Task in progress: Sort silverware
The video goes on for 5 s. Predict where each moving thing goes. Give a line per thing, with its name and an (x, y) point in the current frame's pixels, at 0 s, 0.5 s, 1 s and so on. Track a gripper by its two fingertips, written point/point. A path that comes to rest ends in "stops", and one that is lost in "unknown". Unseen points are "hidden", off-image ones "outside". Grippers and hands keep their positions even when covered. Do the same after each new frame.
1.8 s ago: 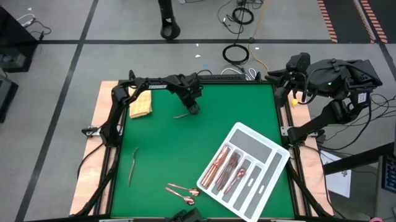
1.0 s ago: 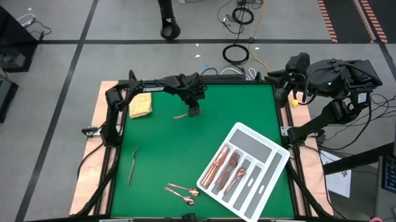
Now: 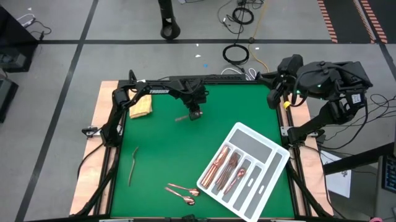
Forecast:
copper spoon: (190, 116) (208, 137) (226, 159) (234, 171) (234, 177) (235, 182) stops
robot's left gripper: (198, 112)/(198, 112) (205, 103)/(205, 103) (233, 140)/(233, 140) (241, 163)/(241, 163) (242, 166)/(242, 167) (243, 169)/(246, 175) (175, 141)/(178, 148) (137, 137)/(139, 144) (133, 134)/(133, 142) (131, 131)/(132, 140) (131, 131)/(131, 139)
robot's right gripper: (259, 78)/(261, 75) (264, 75)/(266, 73) (278, 71)/(280, 68) (280, 71)/(282, 69) (279, 74)/(280, 71) (273, 85)/(274, 82) (226, 127)/(226, 124) (182, 182)/(181, 175) (179, 187)/(179, 180) (181, 189)/(182, 182) (187, 181)/(187, 181)

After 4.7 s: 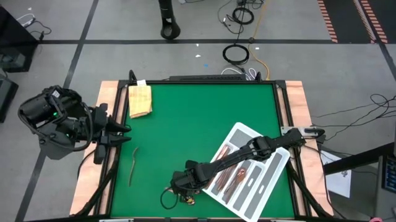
copper spoon: (186, 189) (183, 186) (181, 182) (181, 182) (181, 182) (188, 184) (205, 186) (220, 188) (226, 185) (233, 182) (237, 179)
robot's left gripper: (131, 131)/(131, 139) (130, 130)/(130, 138) (128, 126)/(128, 134) (127, 125)/(127, 133) (127, 124)/(127, 132) (127, 124)/(126, 132) (126, 123)/(126, 131) (126, 122)/(125, 130) (126, 117)/(126, 125) (126, 113)/(126, 121) (126, 111)/(126, 119)
robot's right gripper: (184, 185)/(186, 180) (185, 181)/(185, 180) (175, 175)/(175, 175) (174, 179)/(176, 172) (181, 178)/(183, 172) (184, 175)/(184, 175) (175, 165)/(175, 165) (220, 174)/(220, 174) (242, 173)/(242, 173) (241, 178)/(241, 178) (239, 182)/(238, 182)

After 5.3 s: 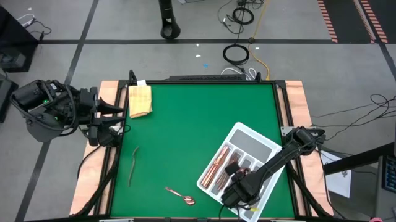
copper spoon: (181, 196) (181, 196) (181, 196) (181, 196) (181, 196) (182, 195) (185, 188) (205, 174) (220, 170) (225, 177) (230, 184)
robot's left gripper: (126, 111)/(126, 119) (142, 142)/(143, 150) (171, 184)/(169, 192) (183, 188)/(180, 194) (184, 192)/(181, 198) (183, 194)/(180, 200) (183, 194)/(183, 194) (208, 179)/(208, 179) (234, 171)/(234, 171) (241, 180)/(241, 180) (238, 179)/(239, 180)
robot's right gripper: (241, 185)/(238, 181) (228, 184)/(226, 177) (237, 171)/(237, 163) (241, 178)/(241, 170) (248, 188)/(248, 180) (248, 188)/(249, 180) (248, 188)/(249, 180) (256, 193)/(258, 186) (267, 198)/(268, 194) stops

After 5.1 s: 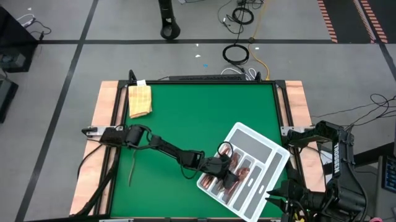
copper fork: (133, 166) (133, 166) (133, 166) (133, 166) (133, 166) (148, 165) (184, 164) (214, 163) (220, 167) (226, 170) (228, 171)
robot's left gripper: (238, 179)/(239, 181) (238, 168)/(240, 172) (155, 148)/(162, 152) (131, 162)/(138, 163) (132, 164)/(138, 164) (139, 164)/(139, 164) (192, 158)/(192, 158) (223, 165)/(223, 165) (231, 170)/(231, 170) (229, 168)/(232, 171) (230, 159)/(231, 162)
robot's right gripper: (266, 198)/(267, 194) (266, 200)/(267, 195) (266, 198)/(267, 193) (264, 197)/(265, 192) (263, 197)/(264, 193) (262, 199)/(263, 195) (261, 194)/(262, 190) (260, 193)/(261, 189) (260, 194)/(261, 190) (260, 195)/(261, 191) (261, 183)/(262, 177)

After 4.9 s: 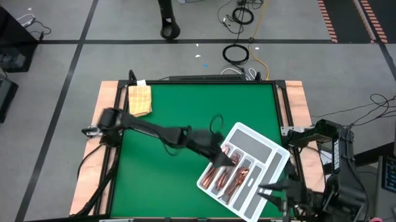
robot's left gripper: (232, 162)/(235, 166) (162, 107)/(149, 113) (122, 122)/(110, 132) (138, 133)/(128, 141) (141, 145)/(132, 154) (156, 149)/(149, 157) (165, 139)/(161, 148) stops
robot's right gripper: (259, 191)/(259, 186) (291, 123)/(292, 116) (278, 111)/(279, 107) (258, 138)/(258, 134) (266, 146)/(264, 142) (261, 153)/(259, 149) (256, 150)/(255, 146) stops

